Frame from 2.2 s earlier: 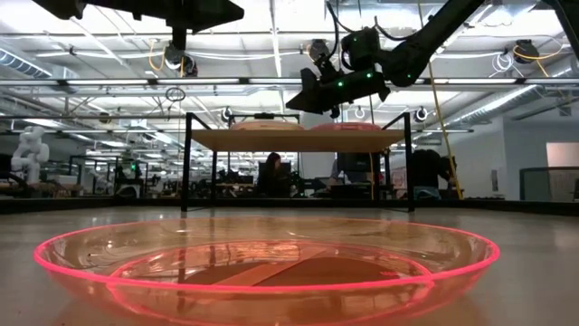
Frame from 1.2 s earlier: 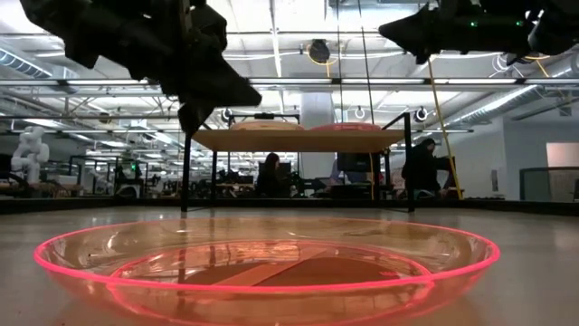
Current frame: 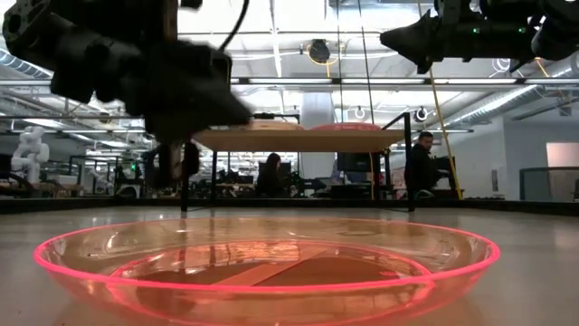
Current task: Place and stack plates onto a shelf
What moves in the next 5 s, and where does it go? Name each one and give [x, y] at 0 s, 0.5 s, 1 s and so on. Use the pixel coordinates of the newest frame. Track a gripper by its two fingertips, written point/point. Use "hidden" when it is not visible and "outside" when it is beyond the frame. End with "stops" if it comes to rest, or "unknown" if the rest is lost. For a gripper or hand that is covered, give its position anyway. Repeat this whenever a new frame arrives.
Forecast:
translucent orange plate: [267, 271] [267, 271] [267, 271] [243, 264] [220, 256] [196, 249] [196, 249] [196, 249] [218, 220] [272, 148] [279, 112]
robot's left gripper: [249, 116]/[250, 107] [211, 180]/[212, 170] [215, 193]/[221, 174] [222, 227]/[230, 209] [222, 227]/[230, 210] [227, 175]/[234, 158] [202, 213]/[207, 200] [201, 232]/[207, 221] [209, 226]/[210, 224] [246, 154]/[246, 154] [249, 115]/[249, 115]

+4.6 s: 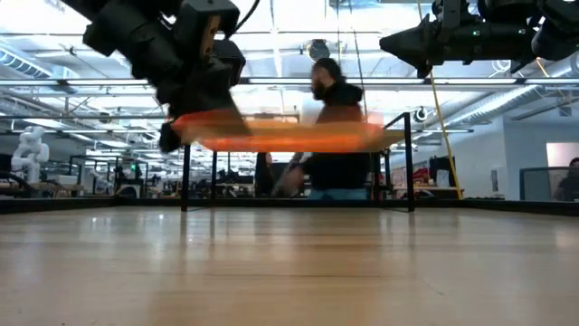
translucent orange plate: [282, 134] [278, 107] [270, 109] [263, 112] [264, 118] [266, 122] stops
robot's left gripper: [248, 142]/[249, 141] [249, 107]/[249, 106] [235, 99]/[236, 98] [227, 106]/[227, 106] [237, 115]/[238, 114] stops

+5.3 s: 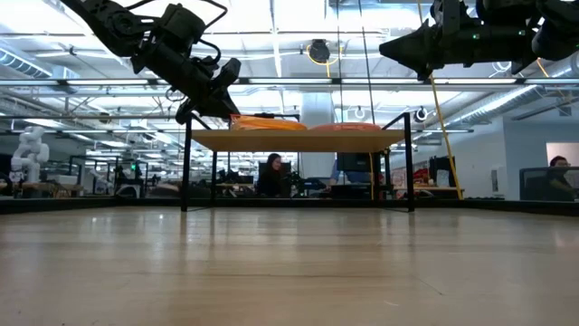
robot's left gripper: [238, 118]/[241, 116] [238, 118]/[241, 116] [238, 118]/[241, 116] [240, 115]/[243, 113] [243, 112]/[246, 109] [240, 114]/[249, 107] [244, 102]/[253, 94] [269, 77]/[274, 66] [286, 62]/[291, 47] [284, 94]/[291, 87] [285, 123]/[289, 123]

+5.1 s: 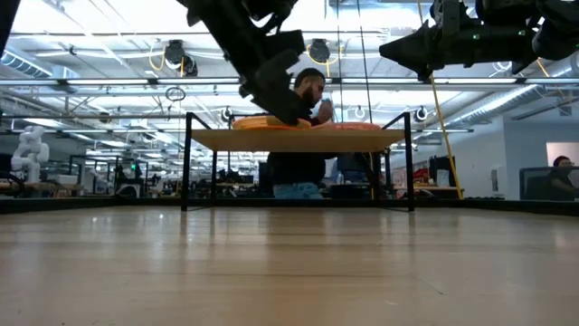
robot's left gripper: [290, 126]/[294, 125] [285, 122]/[289, 122] [273, 130]/[277, 130] [271, 130]/[275, 130] [269, 129]/[273, 130] [267, 118]/[271, 118] [262, 86]/[266, 83] [235, 7]/[238, 2] outside [163, 7]/outside [151, 49]/[148, 41]
robot's right gripper: [382, 49]/[381, 52] [382, 52]/[381, 55] [382, 56]/[381, 59] [382, 56]/[381, 59] [382, 56]/[381, 59] [382, 58]/[382, 61] [386, 43]/[385, 46] [415, 15]/[415, 18] [443, 19]/[442, 22] [448, 46]/[447, 46] [435, 84]/[435, 85]

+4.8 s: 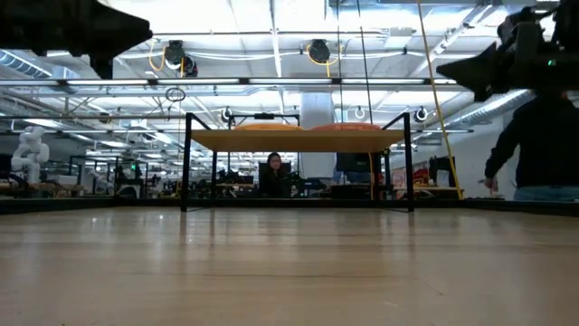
robot's left gripper: [154, 32]/[151, 24] [147, 51]/[142, 43] stops
robot's right gripper: [439, 66]/[439, 66] [434, 96]/[434, 97] [435, 106]/[435, 106] stops

